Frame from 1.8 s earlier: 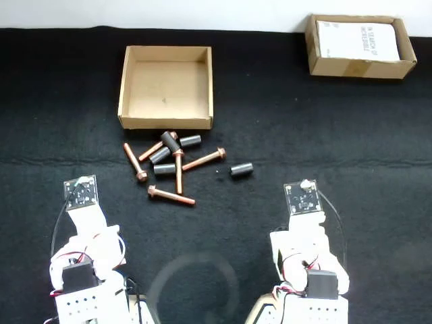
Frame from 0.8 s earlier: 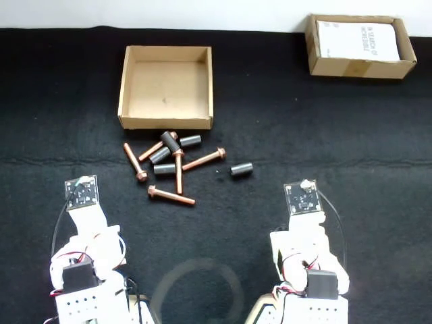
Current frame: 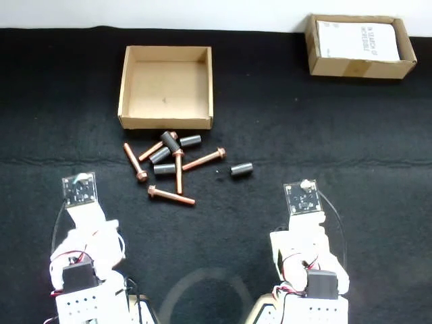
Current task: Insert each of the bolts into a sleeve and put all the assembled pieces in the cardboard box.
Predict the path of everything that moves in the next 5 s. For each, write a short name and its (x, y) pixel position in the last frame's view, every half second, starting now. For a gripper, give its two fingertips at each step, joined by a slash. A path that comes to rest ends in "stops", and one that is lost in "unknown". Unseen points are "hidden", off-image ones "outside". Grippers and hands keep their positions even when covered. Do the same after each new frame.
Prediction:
left gripper: (88, 212)/(95, 211) (82, 200)/(90, 199) (85, 197)/(93, 197) (95, 195)/(104, 195) (106, 193)/(114, 193) (107, 183)/(115, 183) (106, 170)/(114, 171) (110, 167)/(119, 168) (116, 167)/(125, 167) (117, 164)/(128, 164) (118, 163)/(129, 163)
right gripper: (290, 225)/(297, 223) (290, 225)/(297, 223) (290, 225)/(297, 223) (288, 224)/(295, 222) (286, 222)/(293, 221) (298, 201)/(306, 200) (314, 175)/(322, 174) (275, 160)/(283, 157) (232, 167)/(239, 156) (229, 174)/(233, 156) (239, 177)/(240, 157)

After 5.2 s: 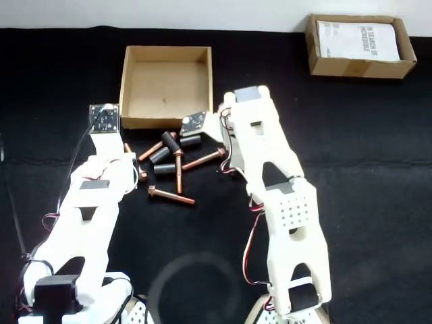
left gripper: (118, 162)/(129, 162) (118, 162)/(129, 162) (118, 162)/(129, 162) (118, 162)/(129, 162) (118, 162)/(129, 162) (118, 160)/(129, 160) (119, 161)/(129, 161) (129, 165)/(140, 165) (168, 155)/(181, 161) (196, 153)/(207, 167) (205, 148)/(213, 165)
right gripper: (243, 180)/(242, 159) (242, 180)/(240, 160) (242, 178)/(240, 161) (242, 176)/(239, 163) (240, 175)/(238, 163) (242, 161)/(243, 150) (266, 115)/(275, 108) (347, 101)/(362, 104) (376, 150)/(393, 157) (389, 192)/(404, 202) (381, 198)/(396, 207)

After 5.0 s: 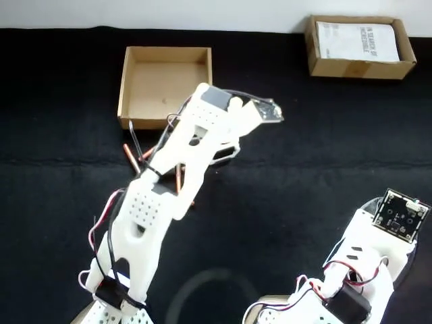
dark metal sleeve: hidden hidden hidden hidden hidden hidden (308, 181) (265, 178) (233, 181) (216, 188) (219, 180)
copper bolt: hidden (205, 159) (203, 158) (202, 157) hidden hidden hidden (111, 68) (111, 123) (128, 164) (158, 143)
left gripper: (205, 148)/(213, 165) (205, 149)/(213, 165) (204, 150)/(210, 161) (204, 149)/(209, 157) (206, 142)/(210, 150) (207, 136)/(212, 144) (161, 81)/(171, 86) (111, 71)/(125, 77) (101, 124)/(115, 129) (121, 165)/(134, 169) (150, 142)/(167, 146)
right gripper: (381, 198)/(396, 207) (381, 198)/(396, 207) (378, 202)/(394, 210) (373, 205)/(389, 212) (361, 206)/(376, 210) (348, 206)/(362, 209) (298, 176)/(317, 182) (253, 174)/(273, 176) (222, 180)/(241, 178) (205, 187)/(223, 182) (208, 179)/(226, 174)

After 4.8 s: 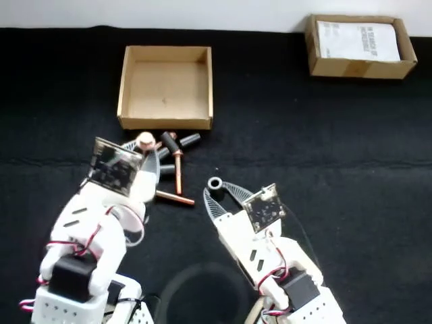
dark metal sleeve: (216, 189) (224, 167) (218, 173) (213, 178) hidden hidden hidden hidden (214, 176) (214, 174) (219, 166)
copper bolt: (146, 145) (175, 140) (191, 134) (205, 130) (215, 141) (219, 146) (218, 143) (218, 146) (216, 161) (215, 171) (220, 167)
left gripper: (138, 142)/(155, 148) (167, 142)/(185, 143) (182, 131)/(201, 135) (196, 125)/(215, 131) (206, 136)/(224, 143) (210, 140)/(228, 148) (209, 138)/(227, 145) (209, 142)/(226, 149) (209, 154)/(234, 165) (187, 150)/(217, 162) (153, 146)/(178, 154)
right gripper: (205, 188)/(223, 184) (213, 164)/(232, 161) (207, 172)/(225, 167) (203, 178)/(220, 172) (203, 178)/(220, 172) (204, 176)/(221, 171) (205, 176)/(222, 170) (205, 176)/(222, 170) (205, 176)/(222, 171) (205, 174)/(222, 168) (210, 166)/(227, 160)

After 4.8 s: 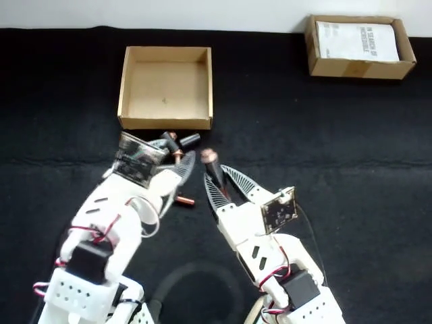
dark metal sleeve: (214, 172) (227, 156) (240, 141) (246, 99) hidden hidden hidden hidden hidden hidden hidden
copper bolt: (215, 173) (228, 157) (241, 142) (246, 97) hidden hidden hidden hidden hidden hidden hidden
left gripper: (167, 141)/(194, 151) (132, 153)/(154, 159) (98, 166)/(115, 167) (82, 185)/(96, 185) (81, 194)/(94, 193) (81, 196)/(94, 194) (81, 196)/(94, 194) (81, 196)/(94, 194) (77, 196)/(90, 195) stops
right gripper: (205, 173)/(221, 166) (217, 156)/(235, 150) (229, 139)/(248, 134) (228, 89)/(246, 86) (195, 64)/(209, 58) (173, 80)/(185, 72) (157, 104)/(167, 94) (153, 121)/(161, 108) (152, 112)/(170, 97) (162, 126)/(180, 112) (167, 150)/(184, 135)

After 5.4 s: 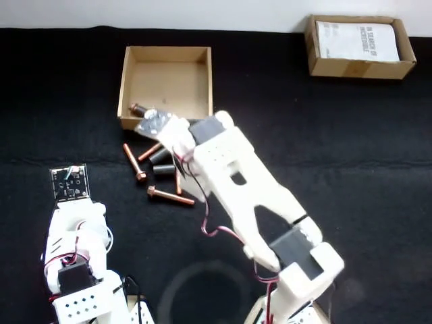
dark metal sleeve: hidden hidden hidden hidden hidden hidden (205, 97) (233, 133) (279, 193) (290, 197) (293, 188)
left gripper: (77, 196)/(90, 195) (77, 196)/(90, 195) (77, 196)/(90, 195) (77, 196)/(90, 195) (77, 196)/(90, 195) (77, 196)/(90, 195) (77, 196)/(90, 195) (78, 198)/(91, 197) (80, 202)/(93, 200) (83, 193)/(97, 192) (86, 182)/(101, 182)
right gripper: (171, 169)/(186, 154) (169, 164)/(183, 148) (164, 151)/(179, 137) (163, 146)/(176, 135) (165, 140)/(175, 131) (169, 123)/(179, 113) (191, 111)/(202, 99) (228, 141)/(243, 129) (268, 195)/(288, 188) (278, 196)/(299, 194) (280, 184)/(301, 187)

